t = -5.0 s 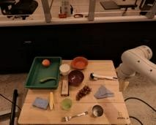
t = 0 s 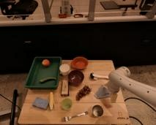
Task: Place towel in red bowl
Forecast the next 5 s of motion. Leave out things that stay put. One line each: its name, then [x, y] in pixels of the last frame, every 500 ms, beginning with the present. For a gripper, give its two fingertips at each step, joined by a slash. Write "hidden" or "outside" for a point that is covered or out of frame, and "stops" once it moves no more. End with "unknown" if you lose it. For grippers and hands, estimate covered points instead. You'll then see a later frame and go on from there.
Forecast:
robot's right gripper: [113, 103]/[106, 88] [113, 103]/[106, 88] [113, 103]/[107, 88] [113, 103]/[107, 88] [114, 103]/[108, 88] [113, 103]/[108, 88] [110, 103]/[103, 88] [106, 98]/[103, 92] [105, 95]/[105, 94] stops

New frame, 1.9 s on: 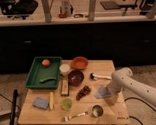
robot's right gripper: [114, 103]/[108, 88] [113, 103]/[108, 88] [111, 103]/[104, 88] [107, 99]/[103, 91] [105, 95]/[105, 94] [105, 95]/[105, 94] [105, 95]/[105, 94] [105, 95]/[105, 94] [106, 97]/[104, 93] [108, 101]/[102, 89] [110, 101]/[101, 87]

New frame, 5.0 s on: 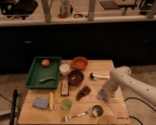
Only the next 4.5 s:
blue-grey towel: [104, 94] [104, 94] [104, 94] [103, 93] [102, 89] [101, 86] [100, 83] [99, 80] [97, 76] [97, 74]
robot's right gripper: [110, 101]/[101, 87] [110, 97]/[99, 84] [110, 98]/[100, 84] [108, 96]/[103, 89] [106, 92]/[106, 91] [107, 89]/[107, 88] [106, 85]/[105, 84] [105, 81]/[104, 80] [103, 77]/[103, 76] [100, 73]/[100, 72]

